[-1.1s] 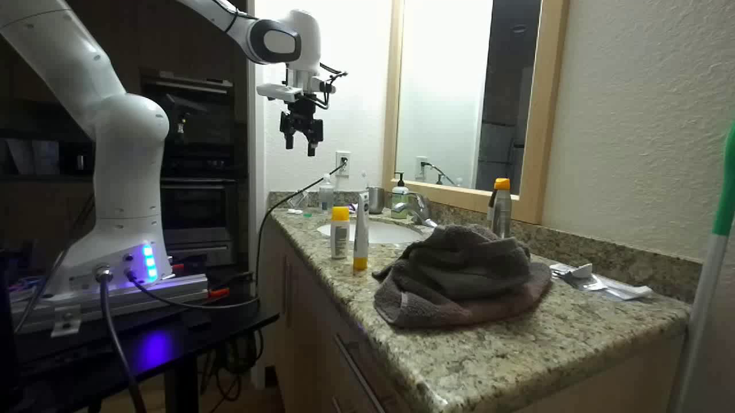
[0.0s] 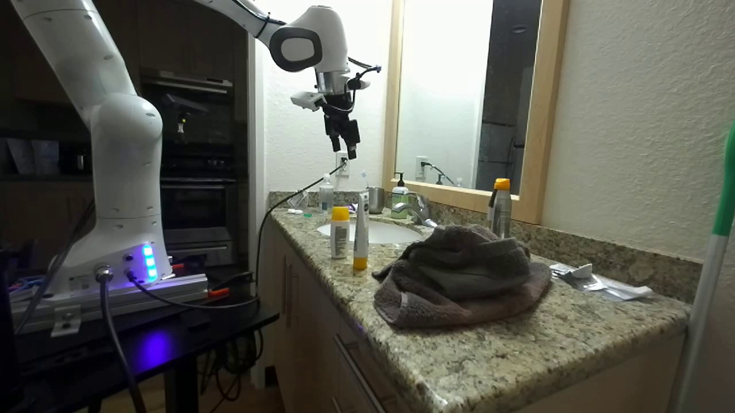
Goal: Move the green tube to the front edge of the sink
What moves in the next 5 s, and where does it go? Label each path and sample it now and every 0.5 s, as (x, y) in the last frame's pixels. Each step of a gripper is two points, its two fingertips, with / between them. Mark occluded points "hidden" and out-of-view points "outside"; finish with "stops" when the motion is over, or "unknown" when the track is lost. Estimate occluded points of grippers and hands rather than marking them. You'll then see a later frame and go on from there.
gripper: (353, 158)/(338, 152) (402, 156)/(382, 159) (417, 156)/(397, 162) (452, 175)/(426, 186) (475, 181)/(449, 196) (484, 193)/(454, 206) (474, 204)/(444, 212) (470, 217)/(440, 220) (463, 233)/(433, 234) (467, 242)/(437, 243) (466, 244)/(440, 244)

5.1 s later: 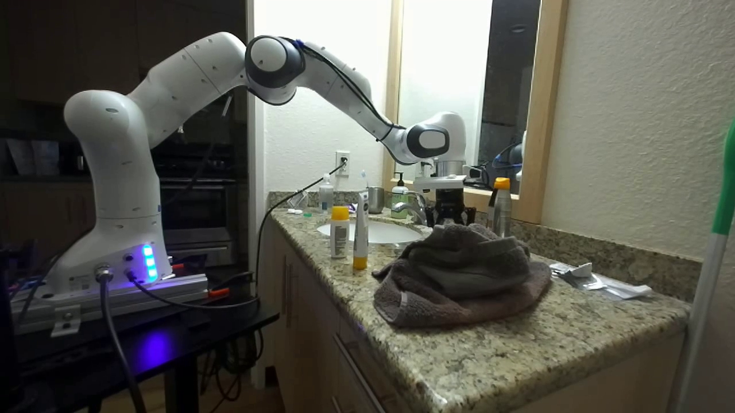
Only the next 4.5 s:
green and white tube: hidden hidden (446, 211) (418, 203) (387, 194) (356, 187) (340, 198) (323, 210) (316, 224) (318, 234)
gripper: (461, 245)/(439, 244) (447, 245)/(439, 243) (449, 224)/(441, 223) (428, 194)/(419, 193) (393, 189)/(383, 188) (362, 187)/(353, 187) (357, 187)/(348, 187) (330, 210)/(322, 210) (317, 228)/(309, 227) (323, 236)/(314, 236)

